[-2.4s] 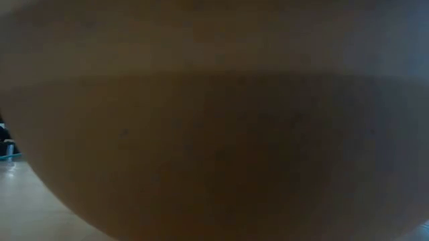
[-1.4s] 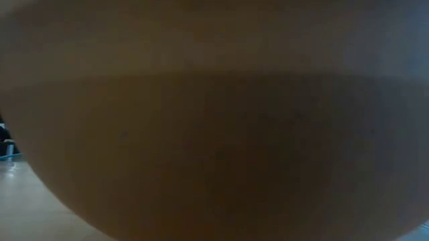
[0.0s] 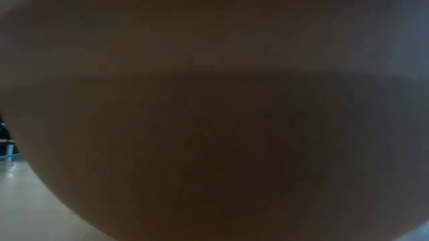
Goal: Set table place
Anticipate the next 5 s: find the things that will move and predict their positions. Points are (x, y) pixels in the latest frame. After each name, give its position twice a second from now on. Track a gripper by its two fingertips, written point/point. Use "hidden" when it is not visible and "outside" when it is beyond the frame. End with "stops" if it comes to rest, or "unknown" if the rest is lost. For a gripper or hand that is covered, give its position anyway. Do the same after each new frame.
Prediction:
peach bowl: (225, 114) (225, 114) (225, 114) (225, 114) (225, 114) (222, 112) (216, 97) (209, 78) (202, 98) (196, 118) (195, 122)

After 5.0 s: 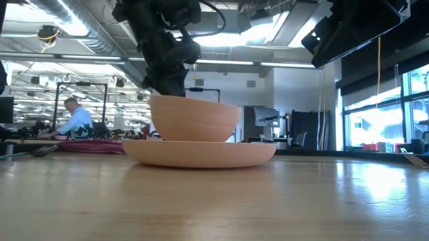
left gripper: (176, 117)/(181, 116) (180, 125)/(185, 123) (181, 121)/(188, 120) (182, 89)/(189, 86) (178, 54)/(184, 48) (177, 54)/(183, 49) (177, 55)/(182, 51) (175, 56)/(180, 52) (170, 58)/(175, 54) stops
right gripper: (312, 64)/(316, 68) (312, 64)/(316, 68) (310, 65)/(315, 69) (311, 86)/(316, 90) (338, 128)/(344, 130) (397, 153)/(403, 155) (415, 157)/(417, 159) (428, 158)/(428, 161) (428, 154)/(428, 157) (428, 157)/(428, 161) (428, 163)/(428, 167)

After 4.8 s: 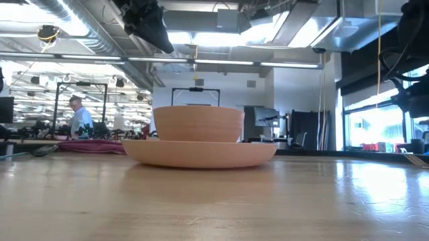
gold fork: (419, 161) (419, 161) (419, 161) (407, 160) (363, 130) (332, 131) (321, 161) (317, 162) stops
right gripper: (428, 162)/(428, 166) (428, 165)/(428, 169) (428, 170)/(428, 173) (428, 163)/(428, 165) (364, 130)/(368, 131) (320, 131)/(326, 131) (310, 160)/(316, 160) (302, 148)/(310, 148) (288, 108)/(299, 109) (323, 93)/(330, 93) (339, 132)/(344, 133)

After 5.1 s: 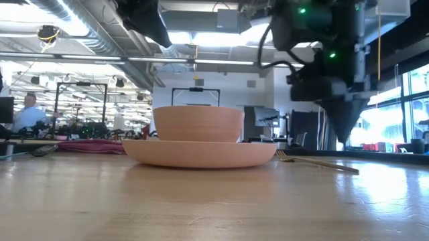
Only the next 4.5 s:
gold fork: (316, 162) (312, 162) (308, 161) (301, 161) stops
left gripper: (166, 48)/(172, 44) (166, 48)/(172, 44) (166, 48)/(172, 44) (166, 49)/(171, 45) (162, 57)/(166, 52) (131, 82)/(136, 77) (60, 121)/(68, 117) (1, 157)/(19, 153) (4, 159)/(17, 158) (8, 159)/(15, 158)
right gripper: (340, 142)/(345, 143) (330, 153)/(335, 154) (320, 164)/(326, 165) (312, 162)/(317, 163) (294, 106)/(298, 106) outside outside outside outside outside

